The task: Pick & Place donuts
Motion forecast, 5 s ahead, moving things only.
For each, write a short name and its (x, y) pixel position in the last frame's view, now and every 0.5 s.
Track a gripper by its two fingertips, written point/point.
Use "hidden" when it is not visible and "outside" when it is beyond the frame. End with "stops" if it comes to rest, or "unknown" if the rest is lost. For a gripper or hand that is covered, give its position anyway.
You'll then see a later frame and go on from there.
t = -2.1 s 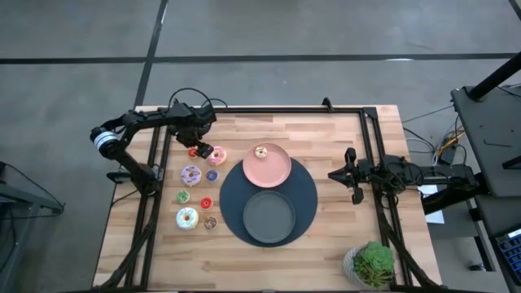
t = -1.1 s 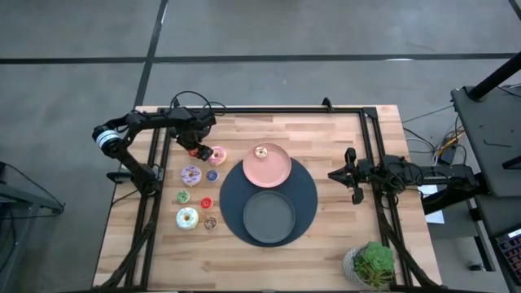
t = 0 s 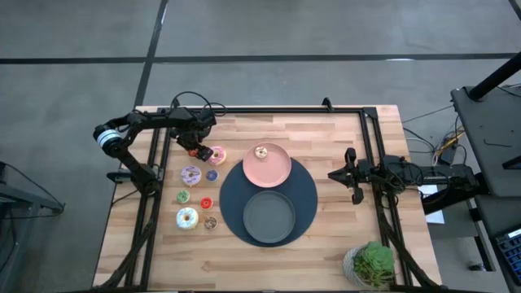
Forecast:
small red donut: (194, 152) (194, 152) (194, 152) (196, 148) (205, 141) (224, 141) hidden hidden hidden hidden hidden
left gripper: (200, 156)/(188, 147) (199, 156)/(189, 148) (199, 155)/(190, 148) (201, 152)/(192, 144) (210, 146)/(201, 137) (228, 145)/(221, 136) (250, 147)/(244, 137) (263, 149)/(258, 139) (265, 150)/(260, 140) stops

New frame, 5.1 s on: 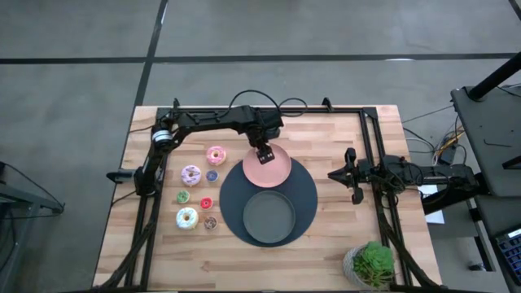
small red donut: hidden (271, 143) (272, 144) (273, 147) (274, 151) stops
left gripper: (266, 152)/(261, 142) (271, 149)/(267, 140) (274, 149)/(269, 139) (275, 152)/(270, 142) (276, 156)/(271, 147) (277, 158)/(272, 149) (278, 159)/(273, 149) (278, 160)/(272, 148) (278, 160)/(272, 148) (274, 151)/(267, 138) (267, 152)/(261, 140)

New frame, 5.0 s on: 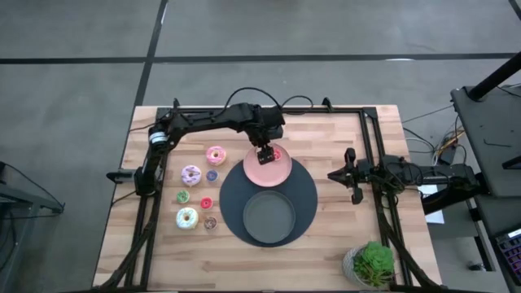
left gripper: (267, 152)/(261, 140) (253, 156)/(248, 143) (231, 158)/(224, 146) (223, 151)/(214, 142) (225, 154)/(213, 144) (223, 160)/(207, 146) stops

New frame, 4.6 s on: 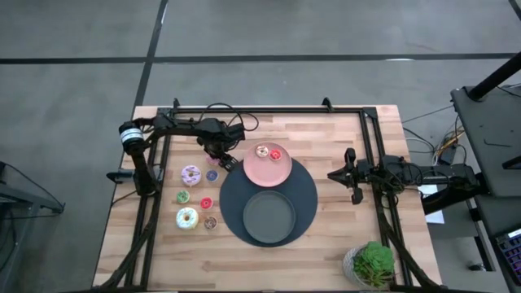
large pink donut: (216, 155) (217, 155) (217, 154) (228, 151) (242, 158) hidden hidden (275, 195) (281, 199) (283, 203) (283, 207)
left gripper: (224, 162)/(209, 149) (224, 162)/(209, 149) (225, 160)/(210, 147) (234, 158)/(221, 144) (247, 166)/(236, 151) (251, 182)/(244, 165) (261, 196)/(256, 178) (277, 204)/(272, 186) (284, 208)/(278, 190) (285, 212)/(280, 195) (285, 215)/(280, 198)

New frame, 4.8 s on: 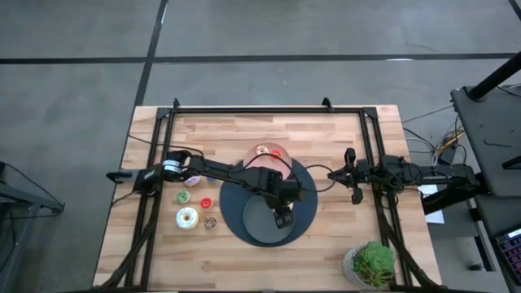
left gripper: (286, 215)/(281, 197) (285, 216)/(280, 199) (284, 218)/(279, 200) (283, 219)/(278, 201) (283, 219)/(278, 201) (283, 219)/(278, 201) (284, 221)/(278, 199) (282, 216)/(277, 194) (280, 214)/(274, 191) (262, 204)/(256, 183) (233, 190)/(226, 169)

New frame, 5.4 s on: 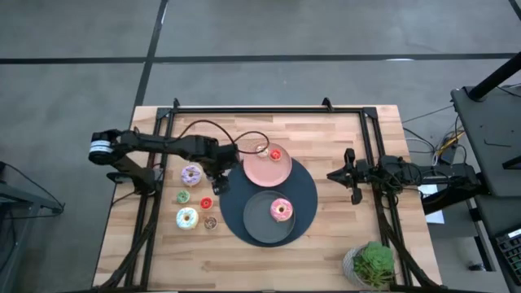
left gripper: (217, 180)/(209, 160) (212, 173)/(205, 156) (207, 173)/(202, 156) (202, 172)/(202, 156) (200, 175)/(202, 159) (201, 177)/(203, 162) (204, 177)/(204, 162) (204, 178)/(204, 163) (201, 181)/(204, 165) stops

